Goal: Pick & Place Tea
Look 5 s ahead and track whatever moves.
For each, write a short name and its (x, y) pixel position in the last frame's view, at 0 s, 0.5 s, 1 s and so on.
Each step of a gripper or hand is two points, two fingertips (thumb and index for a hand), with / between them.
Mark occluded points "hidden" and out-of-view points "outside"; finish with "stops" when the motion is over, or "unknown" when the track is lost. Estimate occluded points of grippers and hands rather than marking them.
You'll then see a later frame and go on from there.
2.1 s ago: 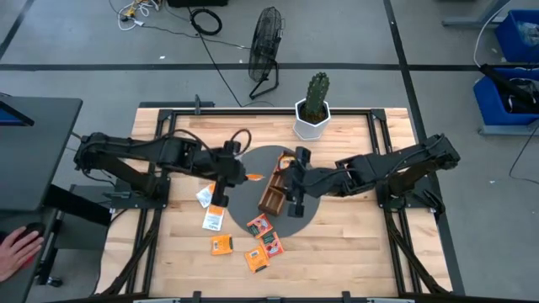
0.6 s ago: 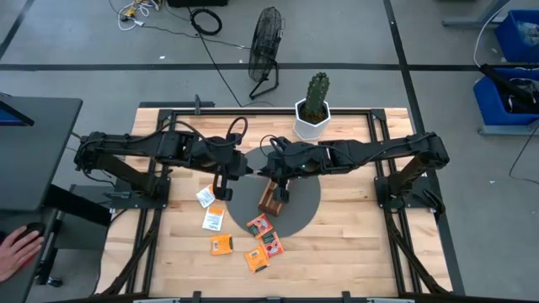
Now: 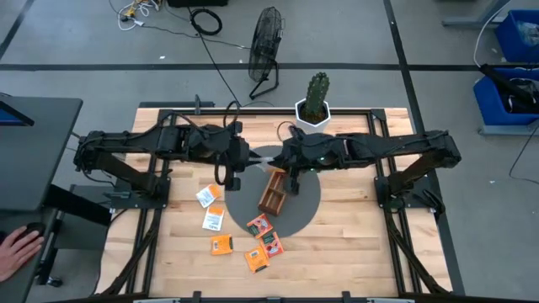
white and orange tea packet: (264, 161) (281, 138) (286, 120) (278, 118) (275, 119) (274, 132) (273, 158) (274, 167) (274, 169) (280, 166) (292, 156)
robot's left gripper: (259, 157)/(259, 161) (260, 133)/(261, 145) (265, 126)/(266, 136) (270, 117)/(270, 127) (272, 125)/(272, 128) (268, 140)/(268, 141) (263, 163)/(263, 164) (266, 171)/(266, 172) (263, 174)/(263, 174) (264, 161)/(264, 165) (270, 146)/(270, 151)
robot's right gripper: (268, 163)/(268, 163) (287, 138)/(287, 138) (291, 118)/(291, 118) (285, 116)/(285, 116) (280, 119)/(280, 119) (289, 130)/(290, 126) (287, 158)/(289, 147) (277, 171)/(278, 161) (275, 169)/(276, 166) (278, 163)/(278, 163) (298, 149)/(298, 149)

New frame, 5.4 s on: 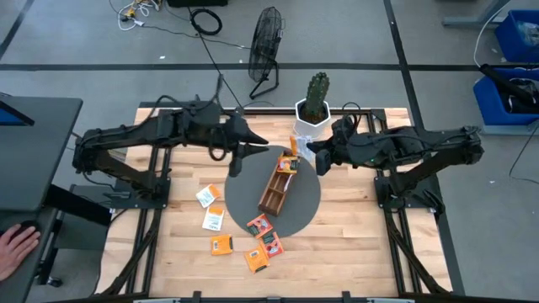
white and orange tea packet: (302, 147) (302, 144) (294, 145) (280, 162) (277, 180) (280, 181) (280, 181) (280, 182) (281, 183) stops
human hand: (19, 225)/(34, 228) (19, 225)/(34, 228) (19, 225)/(34, 228) (19, 225)/(34, 228) (19, 225)/(34, 228) (19, 225)/(34, 228) (19, 225)/(34, 228) (19, 225)/(34, 228) (13, 230)/(31, 229) (3, 238)/(26, 231) outside
robot's left gripper: (267, 143)/(267, 149) (237, 137)/(237, 143) (217, 146)/(216, 151) (197, 145)/(198, 149) (185, 141)/(185, 146) (186, 142)/(186, 147) (186, 142)/(186, 147) (186, 142)/(186, 147) (186, 142)/(186, 147) (186, 142)/(186, 147) (189, 152)/(190, 157)
robot's right gripper: (307, 145)/(307, 145) (308, 140)/(308, 140) (299, 143)/(299, 143) (281, 157)/(281, 157) (281, 176)/(281, 176) (286, 170)/(286, 170) (285, 176)/(285, 176) (285, 178)/(285, 178) (290, 178)/(292, 178) (284, 176)/(291, 178) (274, 165)/(283, 163)

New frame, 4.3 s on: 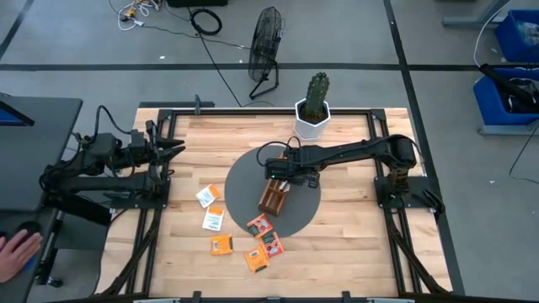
white and orange tea packet: (208, 195) (208, 195) (208, 195) (208, 195) (208, 195) (208, 195) (207, 195) (208, 189) (217, 170) (227, 130) (221, 114)
robot's left gripper: (186, 142)/(186, 147) (187, 145)/(187, 150) (196, 164)/(196, 169) (210, 180)/(211, 183) (209, 184)/(214, 188) (206, 181)/(215, 187) (207, 185)/(212, 189) (211, 186)/(212, 186) (226, 166)/(226, 166) (225, 117)/(225, 117) (210, 97)/(210, 97)
robot's right gripper: (285, 177)/(290, 178) (277, 169)/(286, 169) (275, 159)/(283, 156) (276, 161)/(283, 156) (278, 159)/(285, 153) (279, 159)/(286, 152) (280, 159)/(286, 152) (280, 157)/(286, 151) (274, 153)/(281, 147) (266, 135)/(271, 129) (258, 125)/(259, 121)

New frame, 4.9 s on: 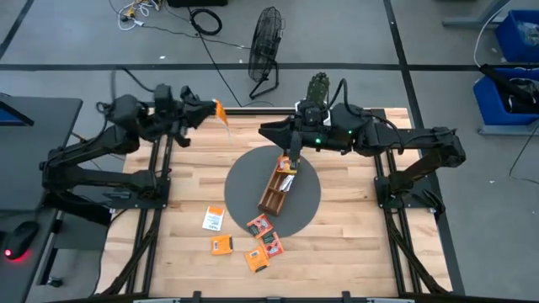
white and orange tea packet: (221, 115) (218, 111) (214, 107) (229, 113) (232, 114) (233, 120) (245, 129) (274, 141) (282, 165) (281, 181) (282, 181)
robot's left gripper: (217, 104)/(217, 104) (204, 93)/(204, 94) (204, 94)/(204, 94) (223, 101)/(223, 101) (223, 103)/(223, 103) (222, 105)/(221, 106) (226, 118)/(225, 122) (219, 118)/(221, 122) (215, 113)/(217, 117) stops
robot's right gripper: (259, 129)/(261, 125) (253, 112)/(248, 113) (239, 117)/(233, 121) (241, 114)/(234, 117) (240, 112)/(240, 112) (241, 113)/(241, 113) (252, 124)/(252, 124) (280, 134)/(280, 134) (286, 162)/(286, 162) (286, 178)/(286, 178) (287, 176)/(287, 176)

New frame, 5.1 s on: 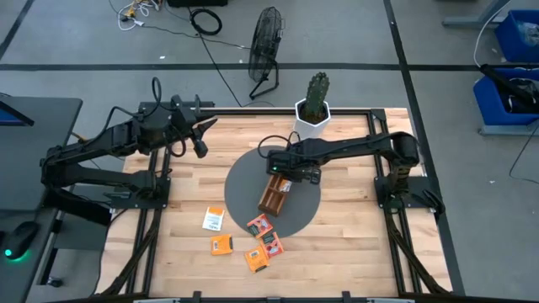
robot's left gripper: (214, 115)/(217, 120) (214, 116)/(217, 120) (214, 117)/(216, 121) (215, 130)/(217, 134) (213, 158)/(213, 162) (217, 202)/(215, 206) (214, 226)/(213, 230) (213, 224)/(211, 233) (214, 224)/(212, 232) (219, 224)/(219, 224) (219, 225)/(219, 225)
robot's right gripper: (288, 177)/(288, 177) (285, 179)/(285, 179) (283, 178)/(290, 179) (277, 173)/(288, 172) (278, 167)/(287, 161) (287, 161)/(295, 153) (290, 164)/(297, 154) (290, 165)/(297, 155) stops

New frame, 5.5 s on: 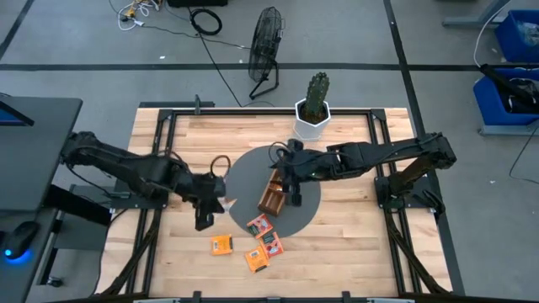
white and orange tea packet: (226, 205) (243, 201) (246, 201) (246, 201) (249, 195) (252, 170) (247, 149) (244, 143) (244, 143) (243, 156) (242, 169)
robot's left gripper: (223, 211)/(223, 211) (237, 206)/(237, 206) (241, 203)/(241, 203) (241, 202)/(241, 202) (245, 191)/(245, 192) (240, 169)/(241, 175) (242, 153)/(243, 160) (244, 147)/(245, 153) (244, 149)/(244, 149) (240, 162)/(240, 162) (234, 182)/(234, 182)
robot's right gripper: (270, 181)/(271, 167) (263, 196)/(260, 182) (257, 198)/(254, 184) (254, 206)/(250, 194) (252, 198)/(252, 197) (261, 170)/(261, 170) (252, 149)/(252, 149) (250, 143)/(250, 143) (250, 144)/(251, 143) (259, 155)/(261, 149) (266, 156)/(267, 149)

